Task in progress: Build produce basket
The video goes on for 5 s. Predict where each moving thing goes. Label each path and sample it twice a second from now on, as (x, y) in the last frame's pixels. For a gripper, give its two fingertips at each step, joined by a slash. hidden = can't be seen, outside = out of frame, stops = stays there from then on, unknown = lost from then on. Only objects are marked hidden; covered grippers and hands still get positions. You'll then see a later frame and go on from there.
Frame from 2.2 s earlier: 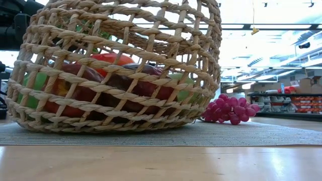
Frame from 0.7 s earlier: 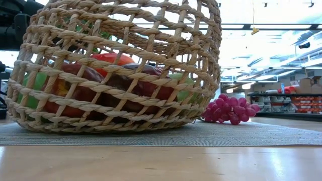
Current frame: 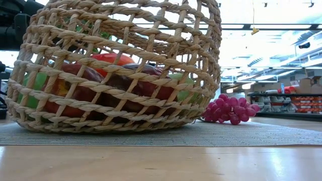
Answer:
red apple: hidden hidden hidden hidden hidden hidden hidden (263, 0) (230, 0) (185, 0) (160, 0)

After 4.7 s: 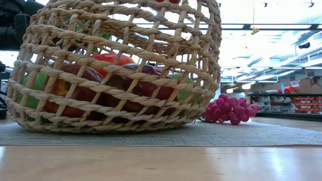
red apple: (167, 0) (156, 1) (147, 6) (153, 30) (174, 49) (179, 53) stops
right gripper: outside outside outside (154, 7)/(159, 24) outside (220, 16)/(216, 34) (220, 59)/(215, 67) (217, 89)/(212, 91) (215, 110)/(210, 106) (216, 116)/(211, 111) (217, 116)/(213, 111)

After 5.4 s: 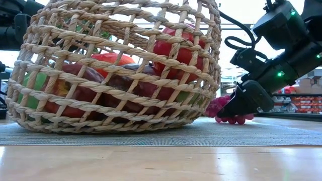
purple grape bunch: (228, 109) (232, 109) (228, 78) (224, 37) (223, 4) hidden hidden hidden hidden hidden hidden
right gripper: (218, 115)/(215, 111) (217, 113)/(216, 111) (216, 82)/(214, 82) (211, 36)/(210, 39) (211, 0)/(210, 3) outside outside outside outside outside outside

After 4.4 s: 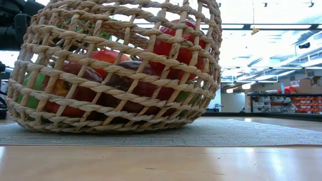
right gripper: outside outside (229, 0)/(226, 8) (241, 7)/(237, 14) (253, 13)/(248, 20) (265, 20)/(259, 26) (265, 26)/(259, 33) (265, 31)/(259, 38) stops

